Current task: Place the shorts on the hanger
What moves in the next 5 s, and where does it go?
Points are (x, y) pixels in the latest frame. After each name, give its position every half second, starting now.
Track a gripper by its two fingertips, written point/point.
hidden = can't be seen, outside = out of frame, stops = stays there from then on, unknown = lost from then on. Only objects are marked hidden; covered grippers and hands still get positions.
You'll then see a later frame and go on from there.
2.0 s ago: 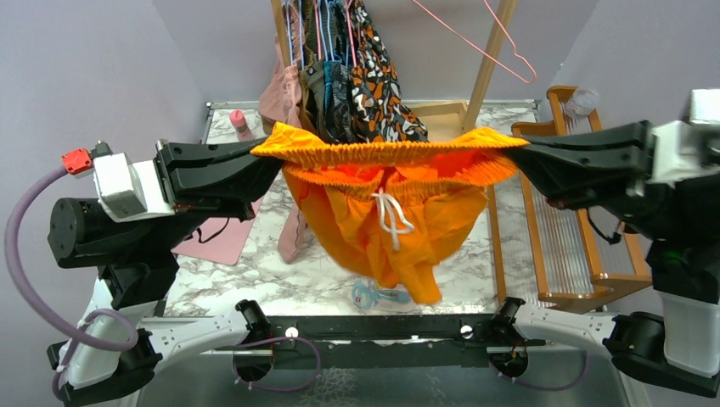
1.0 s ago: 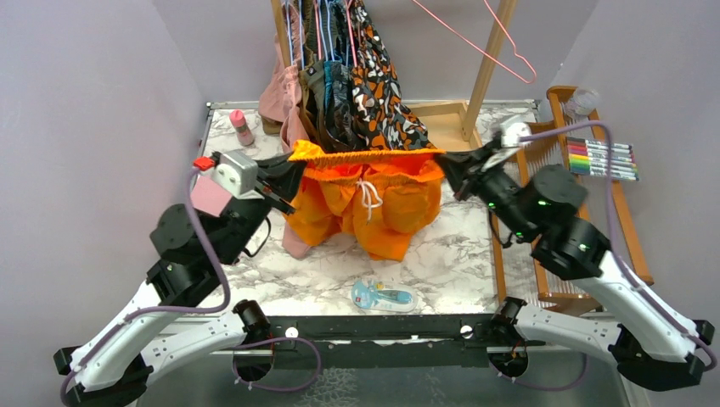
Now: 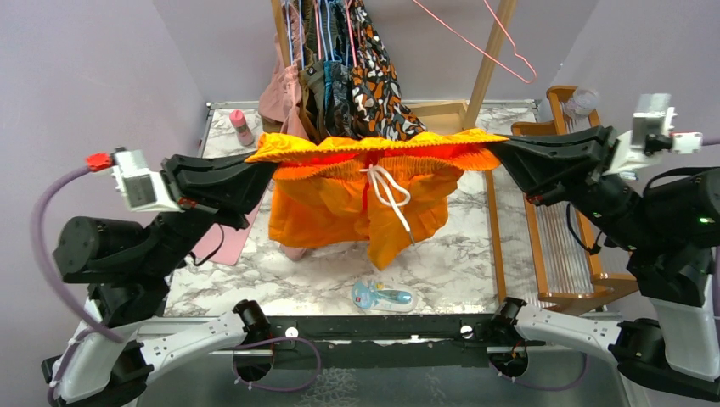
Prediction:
orange shorts: (369, 191) (361, 223) (365, 253) (363, 248) (363, 250) stops
robot's left gripper: (274, 146)/(274, 146) (315, 165)/(315, 165) (333, 202)/(334, 202) (326, 197)/(327, 197) (326, 202)/(326, 202) (322, 196)/(322, 196) (326, 231)/(326, 231) (331, 245)/(332, 245) (334, 220)/(334, 220) (329, 226)/(329, 226) (323, 224)/(339, 226)
robot's right gripper: (487, 132)/(487, 132) (431, 167)/(431, 167) (415, 206)/(415, 206) (427, 194)/(427, 194) (425, 196)/(425, 196) (427, 192)/(427, 192) (422, 221)/(422, 221) (419, 245)/(419, 245) (416, 224)/(416, 224) (422, 229)/(422, 229) (412, 227)/(424, 224)

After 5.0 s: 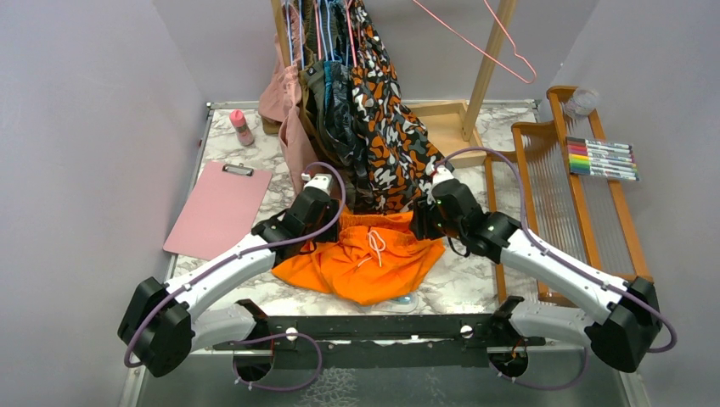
robot's left gripper: (323, 225)/(339, 227) (323, 221)/(340, 223) (323, 222)/(340, 224) (301, 200)/(335, 203) (277, 202)/(313, 209) (278, 200)/(313, 207) (285, 202)/(319, 210) (287, 202)/(322, 211) stops
robot's right gripper: (411, 225)/(424, 222) (393, 230)/(404, 223) (384, 237)/(393, 229) (395, 196)/(412, 187) (397, 86)/(429, 78) (484, 53)/(511, 59) (512, 52)/(538, 60) (504, 44)/(528, 47) (496, 61)/(510, 62) (493, 59)/(515, 59) (524, 44)/(546, 58)

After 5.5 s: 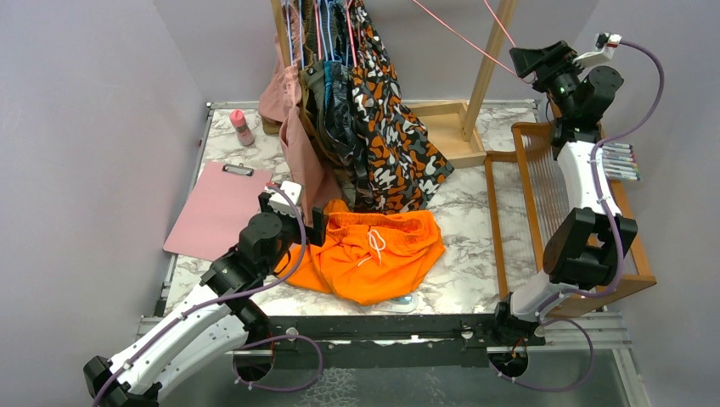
pink wire hanger: (470, 22) (467, 23) (463, 24) (459, 25) (455, 28) (456, 27) (461, 24) (465, 29) (463, 53) (426, 97) (367, 192)
robot's left gripper: (293, 204)/(327, 215) (292, 203)/(326, 214) (292, 203)/(326, 213) (292, 203)/(326, 213) (292, 203)/(326, 214) (292, 203)/(326, 214) (293, 204)/(327, 214) (291, 204)/(325, 213) (262, 207)/(299, 205) (208, 189)/(246, 175) (258, 141)/(296, 177)
robot's right gripper: (512, 51)/(530, 62) (491, 61)/(509, 65) (476, 71)/(491, 71) (480, 65)/(492, 65) (483, 62)/(483, 62) (479, 62)/(479, 62) (483, 55)/(483, 55) (489, 72)/(489, 72) (497, 111)/(497, 111) (482, 152)/(482, 152) (446, 219)/(446, 219)

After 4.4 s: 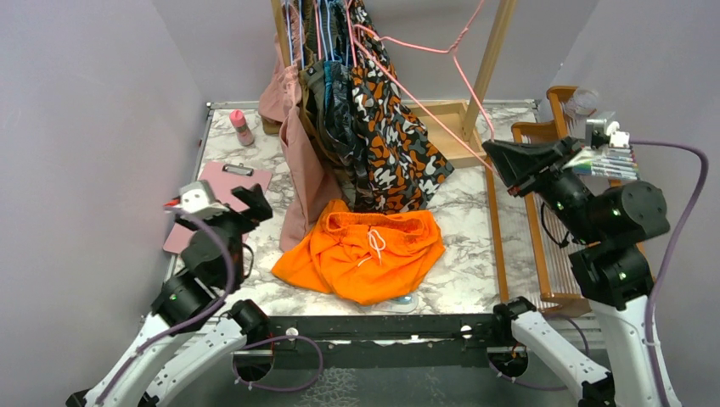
pink wire hanger: (438, 79) (379, 173) (368, 212) (367, 228) (366, 232) (364, 231) (365, 230) (365, 232) (364, 239) (363, 247) (362, 249)
robot's left gripper: (220, 199)/(257, 184) (220, 141)/(261, 164) (334, 172)/(351, 221) (358, 189)/(363, 236) (365, 207)/(367, 233) (363, 208)/(365, 238) (365, 219)/(366, 229) (364, 225)/(365, 226) (356, 230)/(356, 231) (355, 244)/(355, 244) (355, 247)/(355, 248)
robot's right gripper: (486, 139)/(486, 139) (450, 210)/(450, 210) (447, 235)/(447, 235) (446, 247)/(446, 247) (445, 249)/(445, 249) (445, 248)/(445, 248) (444, 248)/(444, 248) (443, 253)/(445, 240) (439, 246)/(441, 208) (384, 236)/(383, 211) (359, 249)/(359, 231)

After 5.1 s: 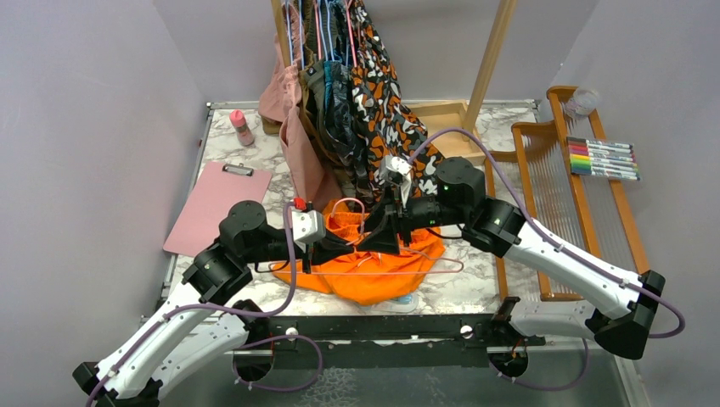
pink wire hanger: (362, 250) (363, 248) (367, 251) (370, 254) (381, 259) (381, 257) (380, 255) (386, 256) (409, 250) (433, 253) (441, 260)
robot's left gripper: (355, 247)/(355, 248) (356, 246)/(356, 247) (359, 247)/(359, 247) (361, 247)/(361, 248) (357, 238)/(359, 248) (361, 247)/(361, 247) (363, 248)/(363, 248) (364, 250)/(364, 250) (332, 202)/(351, 240) (310, 217)/(341, 225) (311, 224)/(342, 223)
robot's right gripper: (357, 247)/(357, 231) (354, 244)/(355, 237) (358, 245)/(359, 237) (360, 239)/(360, 239) (374, 243)/(374, 242) (374, 241)/(374, 241) (374, 248)/(375, 242) (372, 247)/(372, 247) (399, 226)/(399, 226) (429, 233)/(429, 233) (431, 239)/(431, 239)

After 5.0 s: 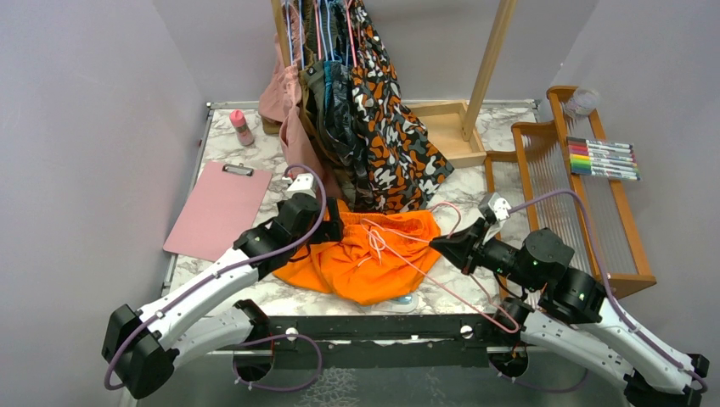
pink wire hanger: (441, 261) (440, 256) (437, 255) (427, 250) (417, 246) (408, 243) (398, 242) (378, 243) (369, 241) stops
robot's left gripper: (310, 224)/(342, 223) (320, 222)/(333, 220) (321, 225)/(333, 224) (328, 223)/(328, 223) (324, 215)/(324, 215) (327, 224)/(327, 224) (333, 218)/(333, 218) (341, 221)/(341, 221) (345, 223)/(345, 223) (356, 221)/(356, 221) (367, 224)/(367, 224)
robot's right gripper: (431, 239)/(431, 239) (431, 235)/(431, 235) (431, 235)/(431, 235) (431, 235)/(431, 235) (416, 224)/(416, 224) (395, 225)/(395, 225) (387, 230)/(387, 229) (363, 233)/(363, 233) (358, 223)/(358, 222) (349, 226)/(349, 225) (351, 230)/(351, 230)

